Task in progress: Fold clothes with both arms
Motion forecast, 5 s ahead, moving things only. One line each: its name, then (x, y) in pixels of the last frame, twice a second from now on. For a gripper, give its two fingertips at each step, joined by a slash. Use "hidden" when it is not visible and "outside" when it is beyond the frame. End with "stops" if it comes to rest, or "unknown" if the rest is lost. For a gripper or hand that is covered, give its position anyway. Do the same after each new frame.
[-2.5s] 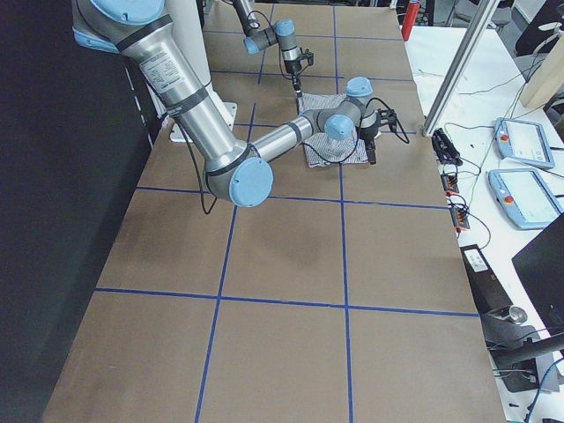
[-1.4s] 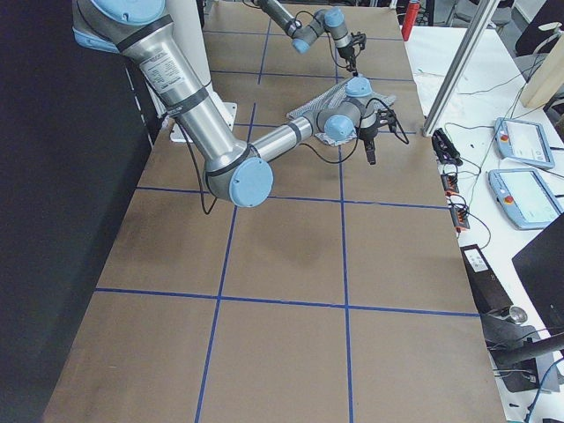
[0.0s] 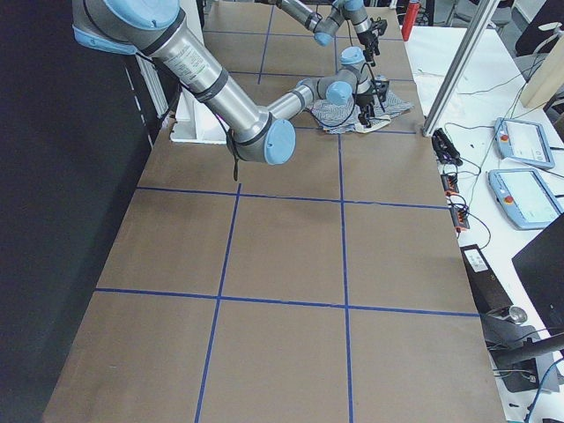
striped shirt: (361, 107) (361, 107) (361, 107) (361, 107) (361, 107) (361, 107) (361, 107) (356, 113) (348, 124) (341, 130) (340, 130)
robot's right gripper: (371, 115)/(367, 125) (364, 118)/(360, 126) (361, 123)/(357, 131) (361, 123)/(357, 131) (363, 124)/(359, 132) (363, 127)/(360, 133) (363, 128)/(363, 129) (351, 135)/(351, 136) (331, 151)/(330, 152) (325, 155)/(324, 159) (316, 147)/(317, 162)

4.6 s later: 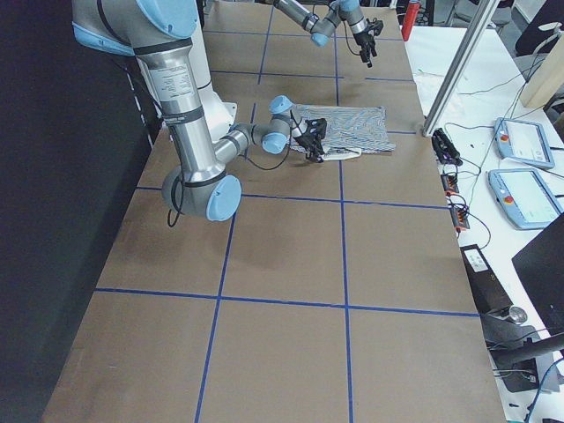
robot's right gripper: (323, 155)/(322, 162) (314, 145)/(316, 161) (307, 133)/(310, 146) (295, 127)/(301, 133) (294, 128)/(300, 131) (290, 131)/(296, 133) (289, 133)/(294, 135) (289, 134)/(292, 135) (291, 135)/(291, 135) (285, 148)/(285, 148) (280, 145)/(284, 149)

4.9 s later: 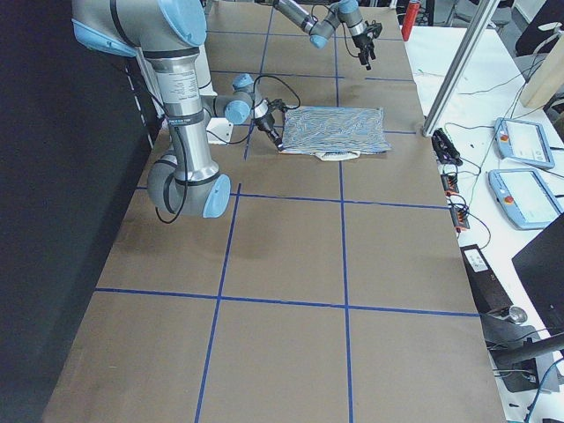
robot's right gripper: (280, 147)/(283, 150) (291, 136)/(298, 145) (298, 140)/(304, 149) (297, 146)/(303, 154) (301, 155)/(308, 163) (306, 164)/(312, 171) (312, 142)/(318, 150) (310, 144)/(316, 153) (308, 149)/(314, 157) (313, 161)/(320, 168) (319, 164)/(325, 171)

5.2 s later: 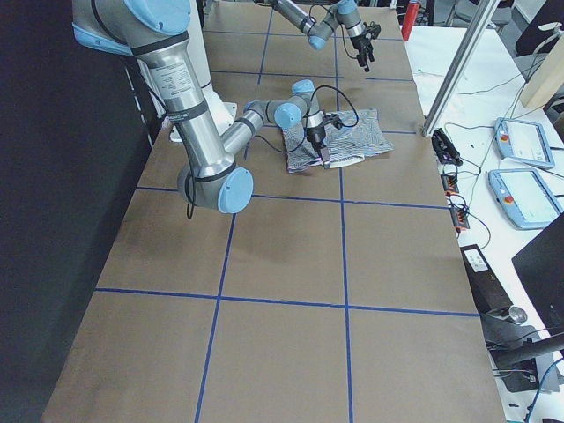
robot's right gripper: (321, 160)/(328, 169) (327, 162)/(333, 174) (336, 148)/(342, 159) (333, 146)/(340, 158) (331, 154)/(338, 165) (334, 165)/(342, 175) (341, 165)/(349, 174) (352, 138)/(359, 148) (353, 141)/(360, 152) (352, 146)/(359, 157) (358, 159)/(366, 168)

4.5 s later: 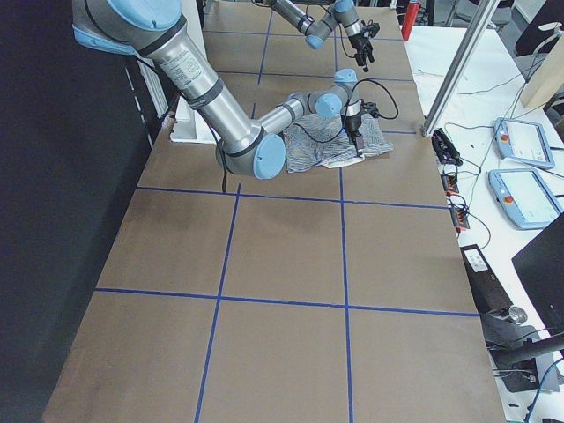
robot's left gripper: (372, 64)/(366, 73) (372, 64)/(366, 73) (370, 63)/(365, 72) (340, 76)/(338, 81) (295, 98)/(296, 103) (280, 113)/(282, 117) (279, 115)/(281, 118) stops
robot's right gripper: (352, 146)/(359, 156) (357, 158)/(366, 167) (366, 159)/(375, 169) (358, 144)/(363, 160) (351, 137)/(353, 157) stops

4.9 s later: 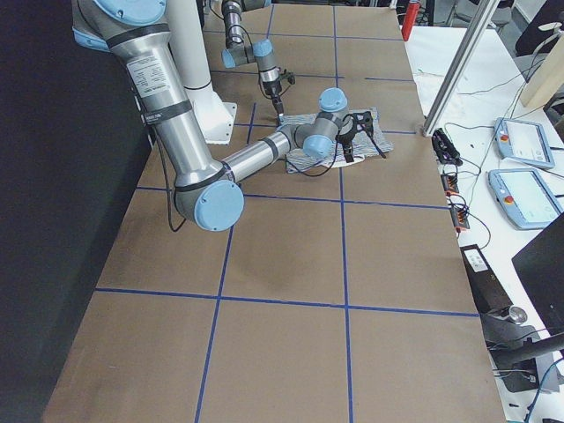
robot's left gripper: (281, 118)/(283, 122) (281, 120)/(282, 122) (282, 121)/(282, 121) (288, 118)/(288, 118) (296, 112)/(296, 112) stops
robot's right gripper: (349, 141)/(352, 161) (349, 141)/(352, 161) (350, 139)/(352, 159) (336, 131)/(330, 148) (313, 138)/(305, 149) (304, 144)/(297, 154) (301, 148)/(295, 158) (301, 149)/(294, 158) (300, 152)/(294, 160) (299, 152)/(297, 155) (300, 149)/(299, 150)

